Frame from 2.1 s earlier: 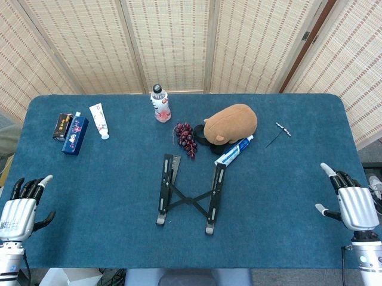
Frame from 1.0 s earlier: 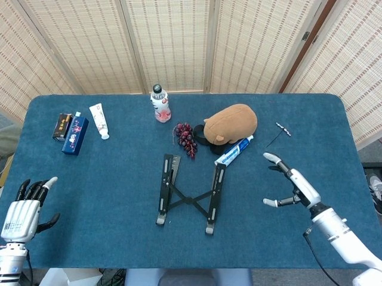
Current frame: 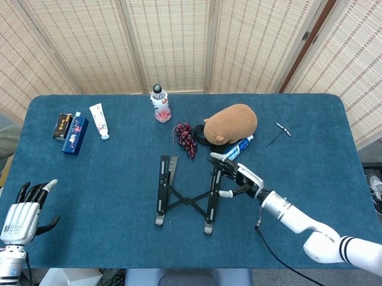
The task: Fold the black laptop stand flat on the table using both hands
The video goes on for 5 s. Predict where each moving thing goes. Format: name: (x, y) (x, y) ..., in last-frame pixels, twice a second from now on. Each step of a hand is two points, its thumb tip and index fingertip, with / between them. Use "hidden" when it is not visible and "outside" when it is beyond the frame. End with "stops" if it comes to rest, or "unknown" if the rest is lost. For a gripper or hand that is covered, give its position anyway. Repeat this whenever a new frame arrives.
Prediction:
black laptop stand: (188, 195) (184, 201) stops
left hand: (59, 217)/(57, 181) (60, 219)/(58, 182) (61, 220)/(60, 183) (62, 221)/(60, 184) (62, 221)/(60, 185) (64, 221)/(63, 185) (79, 220)/(82, 189) (112, 221)/(120, 200) (138, 222)/(147, 206) (145, 226)/(154, 211) (145, 227)/(155, 211)
right hand: (219, 193)/(211, 154) (222, 224)/(204, 179) (227, 242)/(205, 193) (228, 245)/(208, 196) (224, 243)/(206, 197) (223, 245)/(205, 201) (229, 237)/(212, 190) (239, 221)/(226, 169) (242, 221)/(231, 169) (245, 221)/(234, 169) (245, 223)/(233, 172)

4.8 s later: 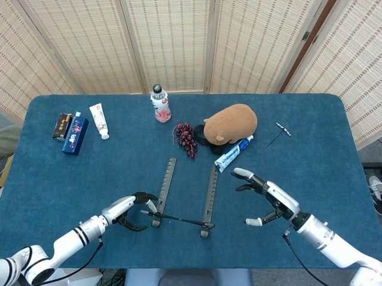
left hand: (146, 227)/(156, 212) (144, 226)/(154, 209) (131, 213)/(140, 188) (117, 203)/(124, 172) (110, 198)/(118, 168) (113, 194)/(124, 167) (119, 194)/(132, 169) (133, 194)/(145, 170) (144, 192)/(155, 168) (153, 190)/(164, 165) (160, 188)/(170, 163)
right hand: (246, 222)/(235, 170) (244, 226)/(231, 176) (234, 234)/(216, 188) (218, 226)/(202, 184) (214, 201)/(205, 157) (230, 196)/(215, 157) (239, 202)/(215, 171) (225, 202)/(199, 177) (219, 206)/(194, 181) (217, 208)/(193, 182) (216, 209)/(192, 183)

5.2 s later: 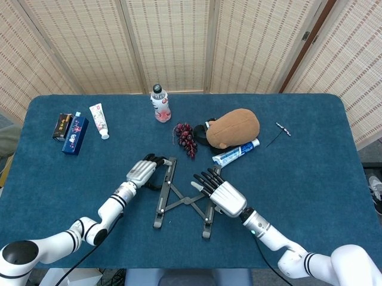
black laptop stand: (188, 197) (187, 197) (184, 195) (182, 196) (181, 199) (180, 201) (180, 201) (180, 201) (178, 200) (176, 199) (176, 198)
left hand: (161, 187)/(171, 163) (161, 187)/(171, 162) (162, 187)/(172, 162) (164, 189)/(174, 164) (164, 191)/(175, 168) (158, 189)/(168, 165) (136, 174)/(142, 148) (123, 172)/(126, 145) stops
right hand: (215, 209)/(192, 183) (214, 208)/(189, 184) (207, 206)/(183, 183) (201, 205)/(175, 182) (197, 205)/(172, 182) (197, 206)/(171, 183) (199, 213)/(165, 192) (197, 214)/(161, 202) (192, 212)/(158, 202) (187, 210)/(158, 201) (183, 208)/(161, 200)

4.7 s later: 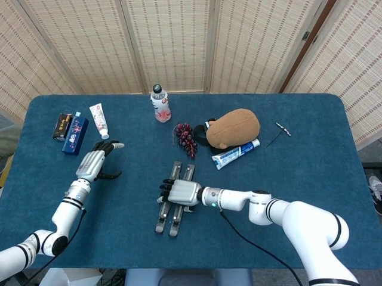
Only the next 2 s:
left hand: (121, 172)/(124, 145) (121, 173)/(124, 146) (116, 173)/(119, 145) (96, 175)/(96, 145) (75, 190)/(72, 160)
right hand: (184, 209)/(158, 201) (182, 207)/(162, 200) (204, 191)/(179, 173) (252, 176)/(235, 145) (305, 191)/(305, 151)

